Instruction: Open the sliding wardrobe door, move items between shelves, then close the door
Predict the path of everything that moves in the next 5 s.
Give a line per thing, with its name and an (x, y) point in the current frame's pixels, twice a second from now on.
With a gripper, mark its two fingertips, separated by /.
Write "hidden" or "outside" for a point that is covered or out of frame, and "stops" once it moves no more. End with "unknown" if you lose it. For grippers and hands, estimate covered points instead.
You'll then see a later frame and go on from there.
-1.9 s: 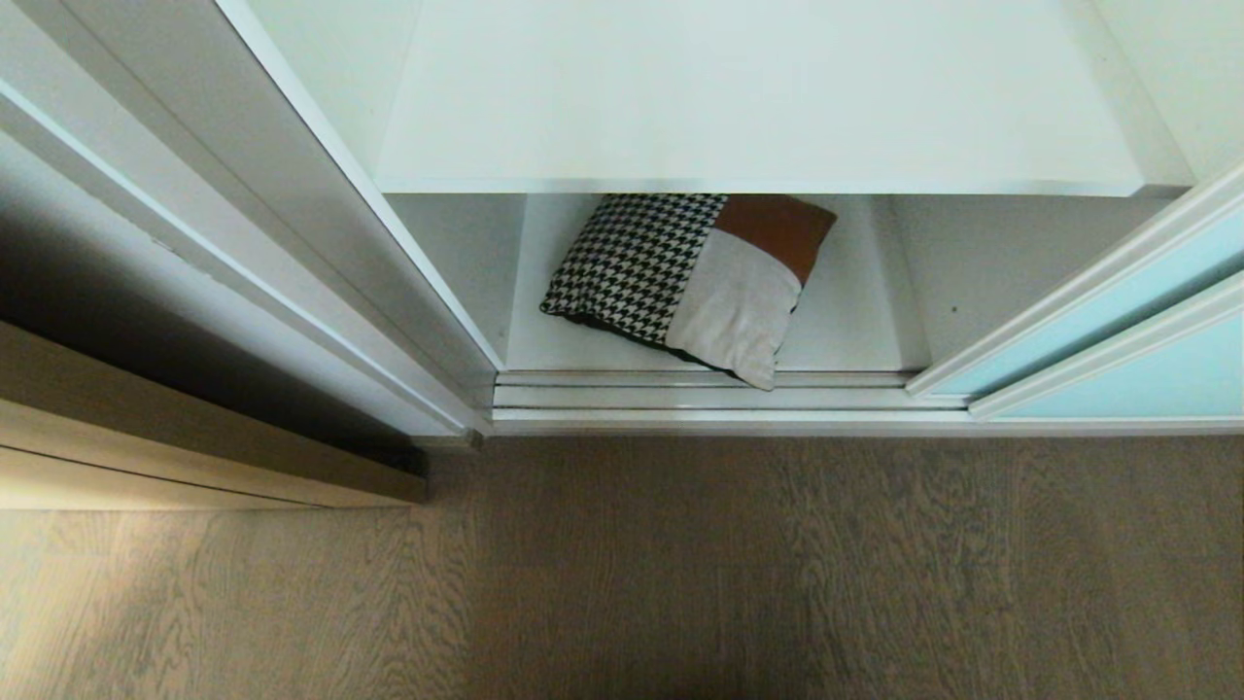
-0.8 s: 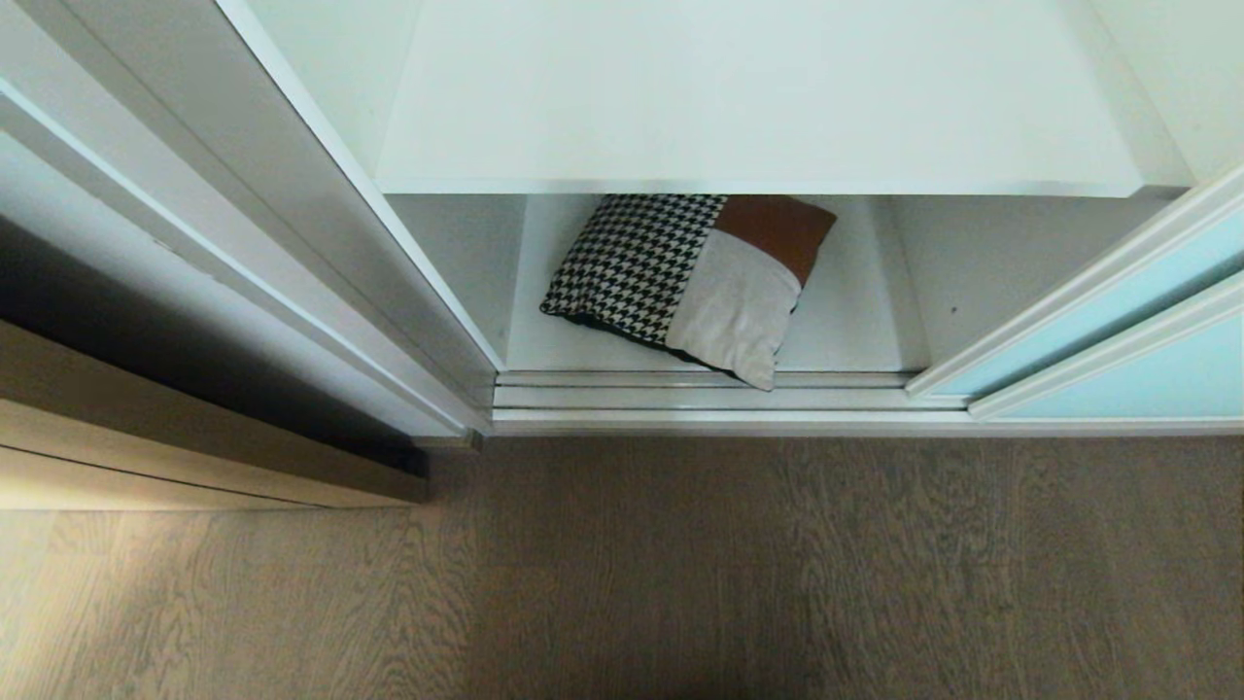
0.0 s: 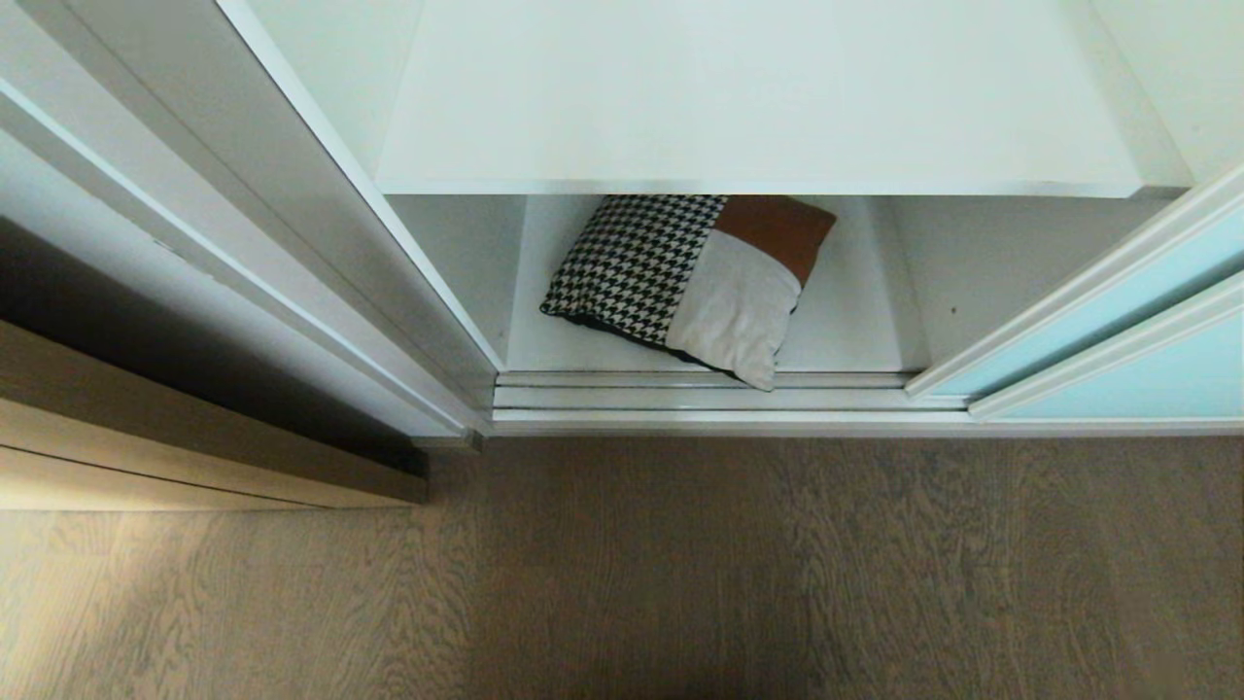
robot's right gripper: outside outside outside outside outside outside (1195, 566)/(1196, 566) (1002, 569)/(1003, 570) (894, 566)/(895, 567) (869, 581)/(870, 582) (863, 571)/(864, 571)

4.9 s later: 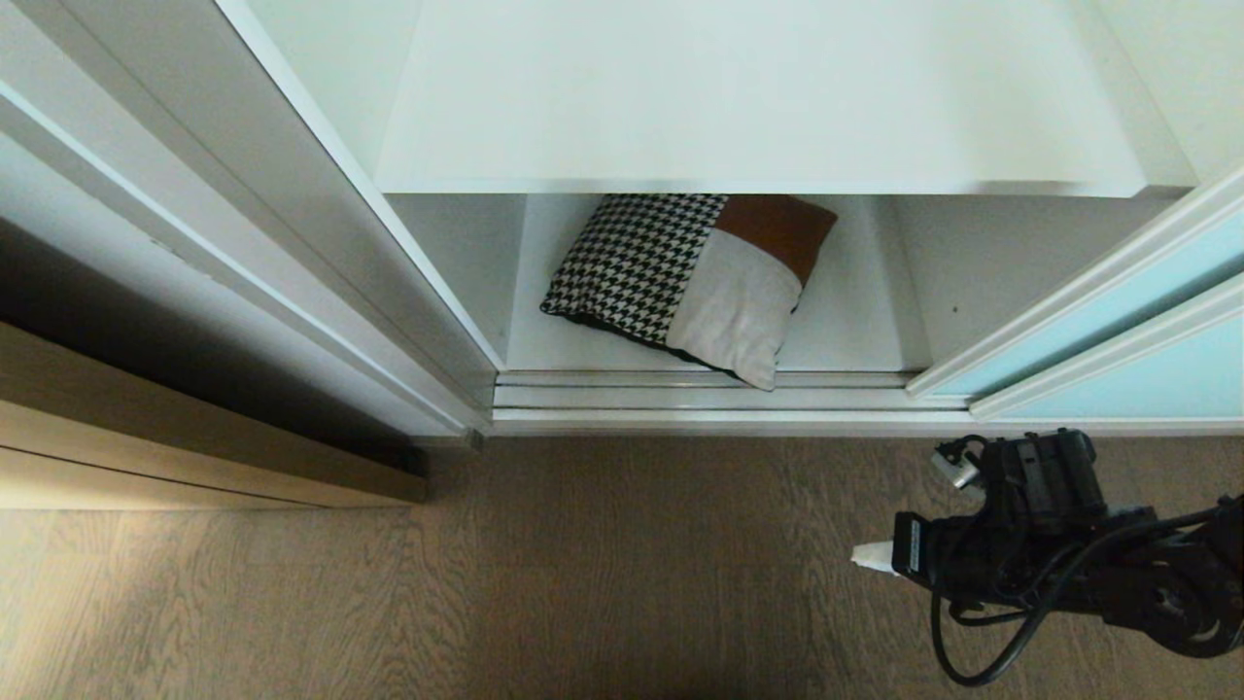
robot's right gripper: (864, 571)/(865, 571) (859, 565)/(860, 565) (846, 541)/(847, 542) (828, 530)/(829, 530) (820, 511)/(821, 511) (816, 482)/(817, 482) (812, 489)/(813, 489) (785, 456)/(804, 463) (747, 448)/(790, 463) (738, 441)/(786, 459) (726, 419)/(773, 443)

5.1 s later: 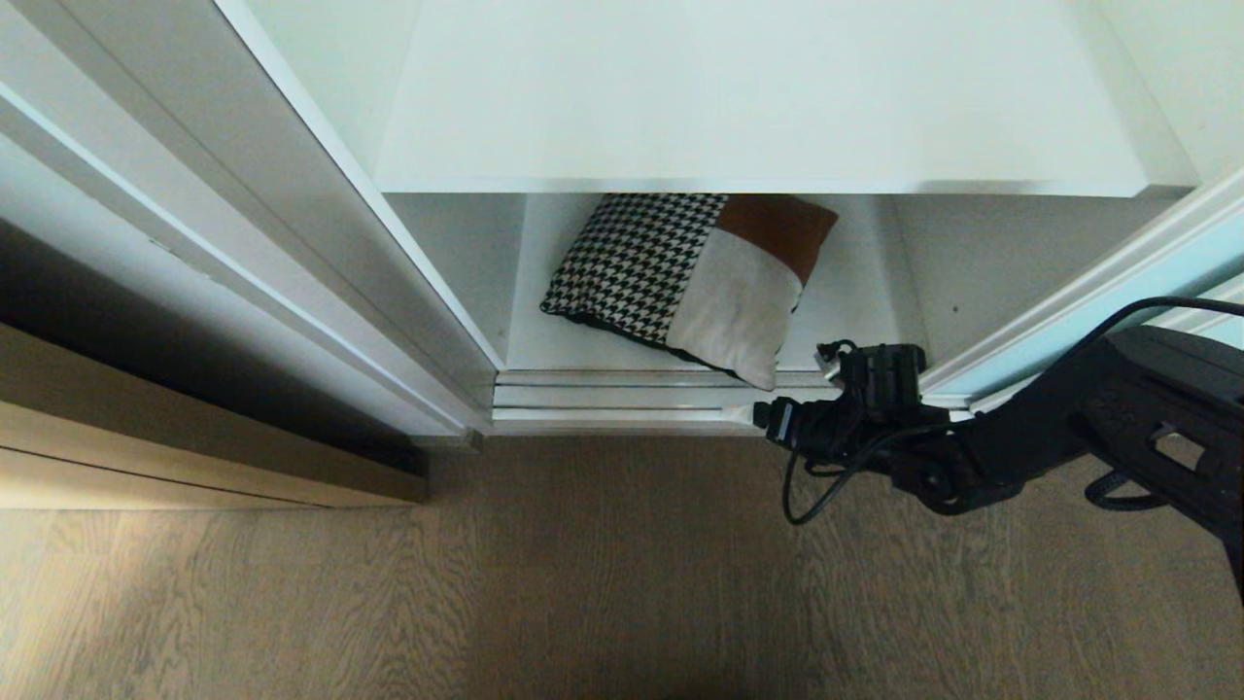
houndstooth patchwork cushion: (690, 270) (690, 270) (690, 270) (690, 270) (690, 270) (690, 270) (690, 270) (686, 268) (686, 269) (702, 277) (714, 287)
robot's right gripper: (722, 417)/(770, 442) (706, 415)/(750, 442) (703, 386)/(746, 412) (735, 370)/(778, 395) (744, 362)/(786, 386) (739, 349)/(781, 373) (727, 352)/(768, 373) (744, 360)/(752, 364) (751, 369)/(754, 371) (795, 369)/(798, 371) (832, 391)/(835, 393)

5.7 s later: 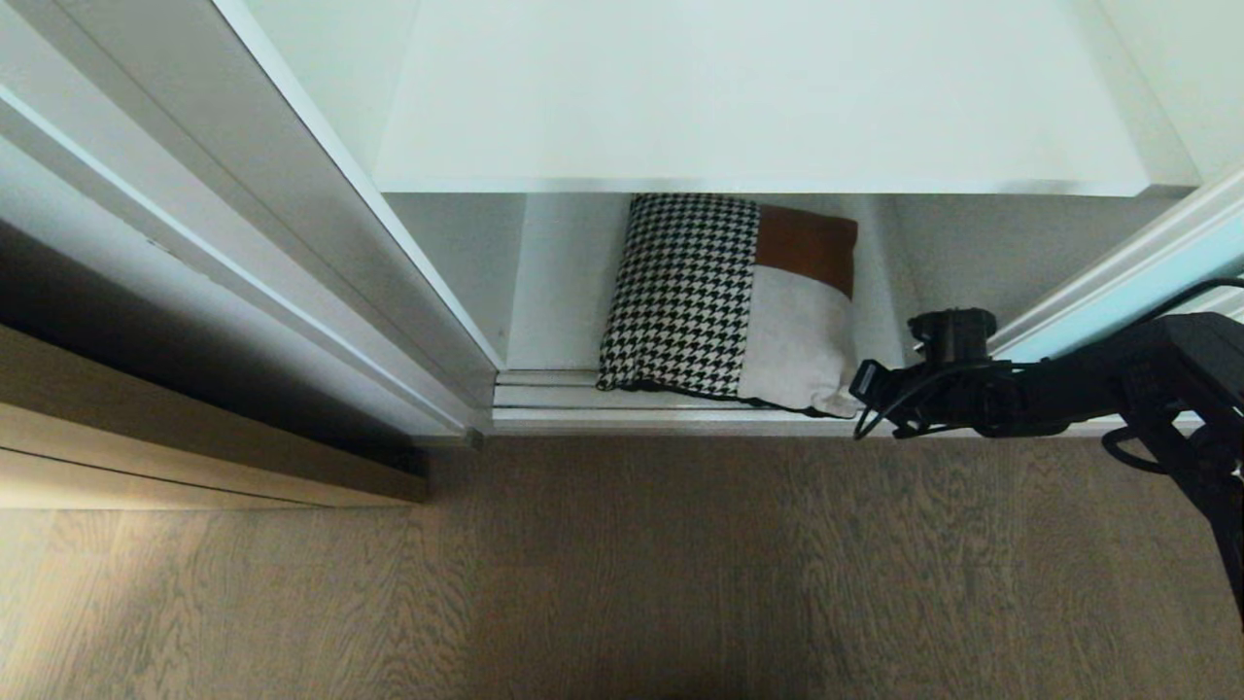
robot's left gripper: outside outside (56, 645)/(58, 646) (275, 589)/(277, 589) (436, 559)/(437, 560) (503, 511)/(504, 511) (532, 455)/(533, 455) (533, 429)/(553, 425) (542, 414)/(587, 399) (573, 420)/(621, 399) (574, 419)/(625, 405)

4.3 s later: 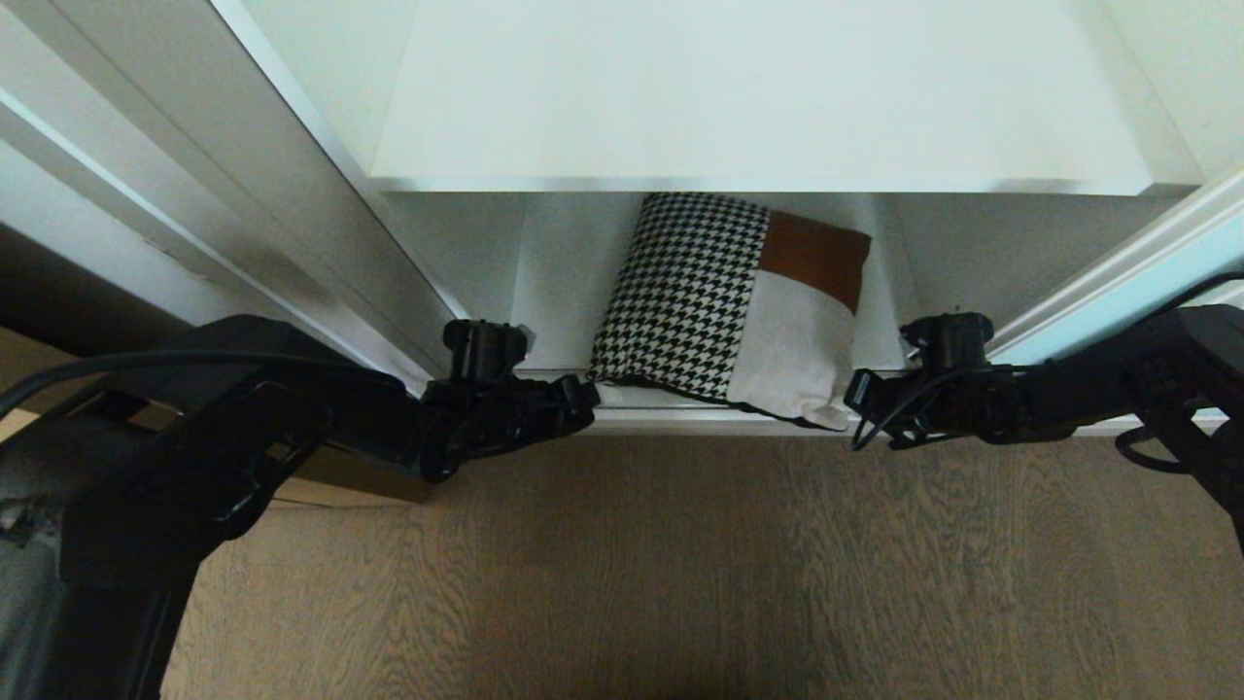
houndstooth patchwork cushion: (729, 309) (734, 311) (742, 322) (748, 333) (748, 337) (748, 340) (748, 343) stops
robot's left gripper: (569, 419)/(616, 397) (573, 424)/(624, 408) (577, 420)/(629, 407) (584, 410)/(635, 397) (594, 399)/(644, 386) (599, 399)/(650, 388) (592, 389)/(645, 388) (592, 396)/(645, 398) (585, 388)/(638, 388) (595, 390)/(629, 390) (611, 390)/(614, 391)
robot's right gripper: (837, 410)/(840, 412) (849, 412)/(852, 414) (851, 433)/(854, 436) (849, 448)/(852, 450) (848, 452)/(851, 455) (847, 458)/(850, 460) (848, 458)/(851, 461) (849, 466)/(852, 469) stops

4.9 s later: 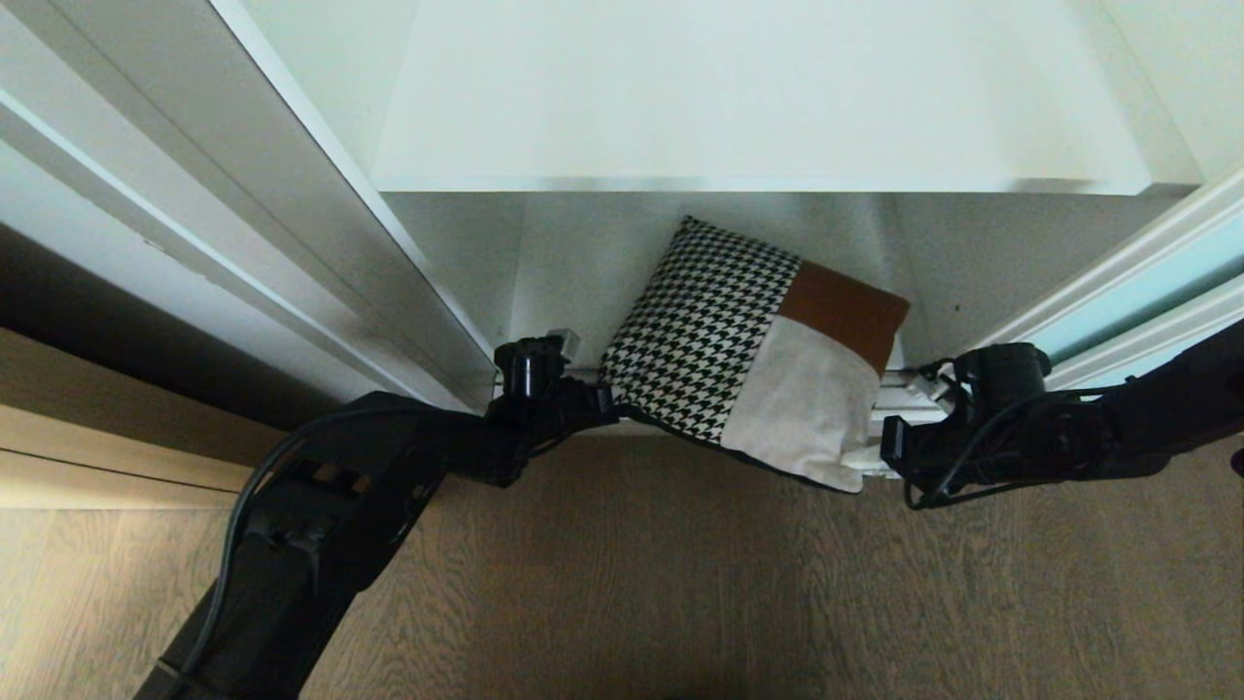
houndstooth patchwork cushion: (752, 352) (749, 345) (748, 339) (761, 345) (779, 354) (811, 372) (842, 391) (870, 410) (885, 427) (887, 434) (890, 449)
robot's left gripper: (611, 391)/(614, 391) (602, 376)/(605, 376) (602, 364)/(605, 363) (620, 336)/(624, 335) (625, 318)/(629, 316) (622, 307)/(627, 305) (592, 319)/(597, 317) (555, 339)/(560, 337) (547, 368)/(553, 366) stops
robot's right gripper: (846, 471)/(849, 474) (847, 461)/(850, 463) (863, 424)/(866, 427) (890, 378)/(893, 380) (936, 362)/(939, 365) (1002, 364)/(1005, 368) (1083, 381)/(1086, 386) (1183, 405)/(1184, 411) (1241, 409)/(1240, 416) outside outside

